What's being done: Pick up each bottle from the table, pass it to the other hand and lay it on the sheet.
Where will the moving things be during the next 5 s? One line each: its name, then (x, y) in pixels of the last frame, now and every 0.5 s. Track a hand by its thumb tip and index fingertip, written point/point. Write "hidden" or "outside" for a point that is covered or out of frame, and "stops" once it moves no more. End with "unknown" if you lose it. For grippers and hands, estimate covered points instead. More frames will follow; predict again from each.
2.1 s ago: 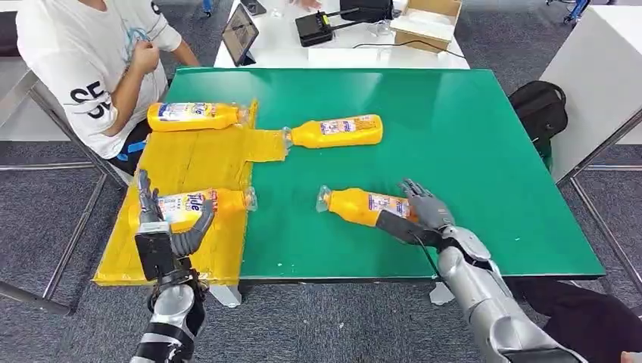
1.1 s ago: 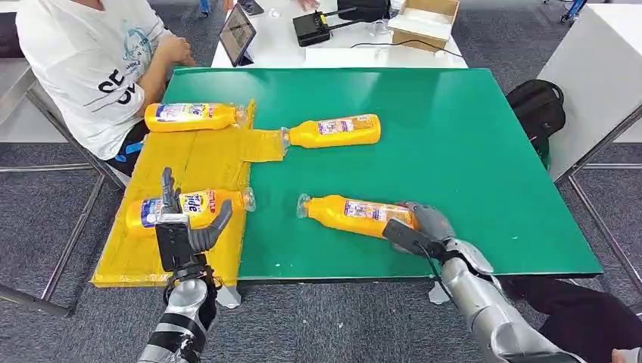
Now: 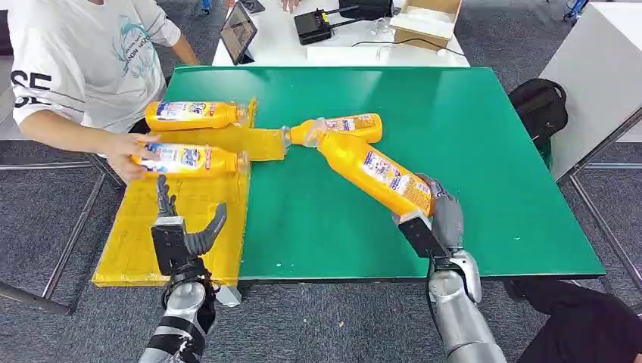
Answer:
orange detergent bottle: (187, 160) (192, 137) stops
orange detergent bottle: (373, 173) (361, 189) (334, 205) (335, 204) (344, 201) (345, 200) (339, 203) (301, 223) (280, 234) (283, 233) (287, 233)
orange detergent bottle: (335, 131) (335, 131) (335, 131) (335, 131) (335, 131) (335, 131) (337, 134) (346, 146) (351, 177) (351, 224) (346, 224)
left robot hand: (223, 204)/(162, 175) (249, 216)/(209, 178) (279, 227)/(249, 178) (296, 241)/(271, 185) (314, 260)/(295, 188) (315, 260)/(296, 188) (313, 257)/(293, 187) (297, 241)/(271, 185) (289, 233)/(259, 183) (295, 235)/(266, 183) (303, 238)/(279, 191)
right robot hand: (396, 218)/(417, 175) (382, 232)/(408, 187) (361, 246)/(384, 198) (359, 247)/(384, 201) (362, 248)/(391, 204) (362, 247)/(391, 203) (357, 250)/(385, 206) (324, 267)/(347, 222) (303, 278)/(325, 232) stops
human hand (person in white shirt) on the left: (159, 138)/(159, 157) (146, 101)/(154, 108) (151, 34)/(160, 37) (165, 25)/(181, 37) (162, 25)/(178, 33) (150, 20)/(165, 25) (155, 34)/(175, 38) (253, 106)/(265, 115) (305, 169)/(312, 182) (292, 207)/(296, 220) (256, 174)/(262, 185)

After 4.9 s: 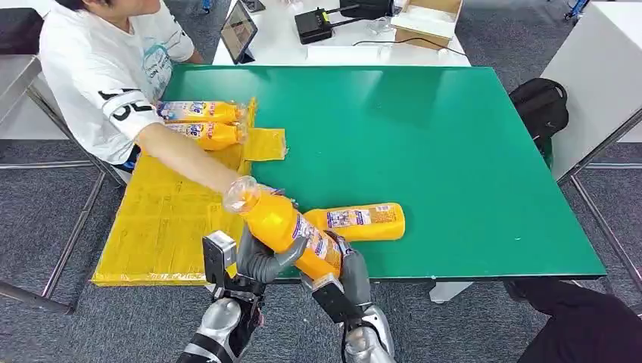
orange detergent bottle: (288, 233) (284, 235) (235, 205) (187, 174) (168, 173) (176, 194) (188, 216) (188, 221) stops
left robot hand: (303, 239)/(279, 191) (303, 236)/(282, 191) (257, 204)/(225, 165) (210, 173)/(169, 139) (191, 172)/(145, 146) (203, 196)/(172, 164) (223, 221)/(219, 175) (224, 233)/(226, 188) stops
right robot hand: (302, 276)/(327, 232) (294, 281)/(322, 225) (319, 264)/(344, 202) (344, 248)/(366, 179) (367, 247)/(395, 166) (376, 249)/(403, 163) (375, 246)/(395, 163) (366, 246)/(383, 165) (356, 244)/(369, 167) (350, 243)/(360, 169) (347, 243)/(357, 171)
human hand (person in white shirt) on the left: (290, 202)/(294, 216) (120, 63)/(135, 64) outside outside outside outside outside outside outside outside outside
human hand (person in dark clothes) on the right: outside outside outside (609, 347)/(573, 331) (591, 340)/(561, 324) (575, 334)/(550, 319) (568, 332)/(544, 318) (556, 330)/(532, 317) (548, 326)/(523, 315) (554, 327)/(526, 314) (568, 330)/(537, 315)

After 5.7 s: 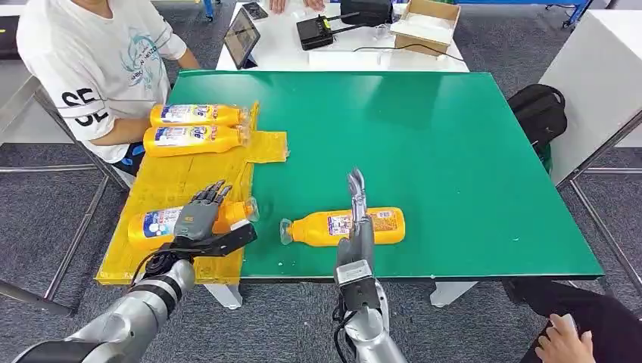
orange detergent bottle: (190, 223) (190, 223) (187, 202) (185, 181) (185, 171) (185, 167) stops
orange detergent bottle: (345, 228) (345, 228) (345, 228) (345, 228) (344, 226) (342, 222) (340, 219) (338, 217) (336, 216) (333, 215) (339, 181)
left robot hand: (229, 233)/(230, 185) (221, 208)/(213, 174) (204, 197)/(169, 169) (186, 186)/(125, 164) (187, 185)/(116, 163) (199, 190)/(131, 165) (211, 195)/(146, 168) (219, 196)/(155, 167) (225, 195)/(164, 165) (232, 194)/(173, 162) (231, 198)/(172, 168)
right robot hand: (343, 242)/(352, 173) (341, 242)/(350, 174) (336, 240)/(353, 176) (331, 238)/(355, 177) (337, 237)/(361, 181) (350, 235)/(368, 186) (363, 233)/(376, 191) (366, 234)/(375, 194) (368, 235)/(372, 196) (369, 237)/(369, 199) (369, 216)/(382, 177)
human hand (person in white shirt) on the left: outside (154, 102)/(159, 111) (154, 121)/(156, 131) (154, 139)/(153, 151) outside outside outside outside outside outside outside
human hand (person in dark clothes) on the right: (588, 334)/(553, 316) (606, 322)/(572, 310) outside outside outside outside outside outside outside outside outside

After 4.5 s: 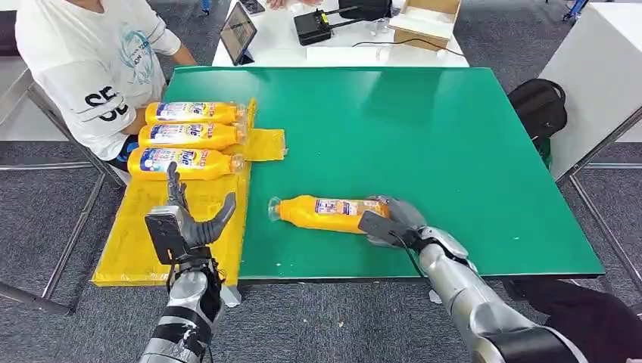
orange detergent bottle: (333, 215) (339, 181) (378, 147) (341, 179) (313, 197) (270, 217) (264, 220) (262, 220) (261, 221) (260, 217) (236, 198)
left robot hand: (232, 194)/(173, 162) (231, 198)/(172, 168) (240, 204)/(189, 172) (285, 220)/(256, 172) (303, 234)/(274, 185) (303, 238)/(285, 175) (298, 238)/(281, 180) (292, 233)/(283, 187) (289, 229)/(283, 193) (292, 227)/(278, 193) (273, 206)/(248, 178)
right robot hand: (369, 237)/(369, 199) (369, 216)/(382, 177) (393, 198)/(427, 158) (367, 226)/(397, 180) (345, 241)/(368, 192) (308, 260)/(326, 210) (299, 264)/(316, 215) (296, 265)/(312, 215) (292, 266)/(307, 216) (286, 270)/(305, 214) (280, 274)/(295, 212)

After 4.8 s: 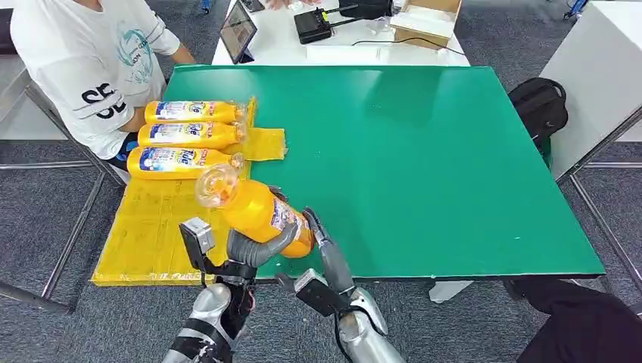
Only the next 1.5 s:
orange detergent bottle: (258, 213) (203, 175) (182, 177) (170, 194)
left robot hand: (294, 225)/(277, 189) (243, 178)/(206, 163) (203, 191)/(160, 159) (176, 216)/(171, 169)
right robot hand: (279, 276)/(305, 211) (281, 272)/(279, 215) (333, 245)/(329, 184) (384, 239)/(403, 160)
human hand (person in dark clothes) on the right: outside (624, 361)/(602, 354) (570, 351)/(543, 337) (546, 332)/(520, 320)

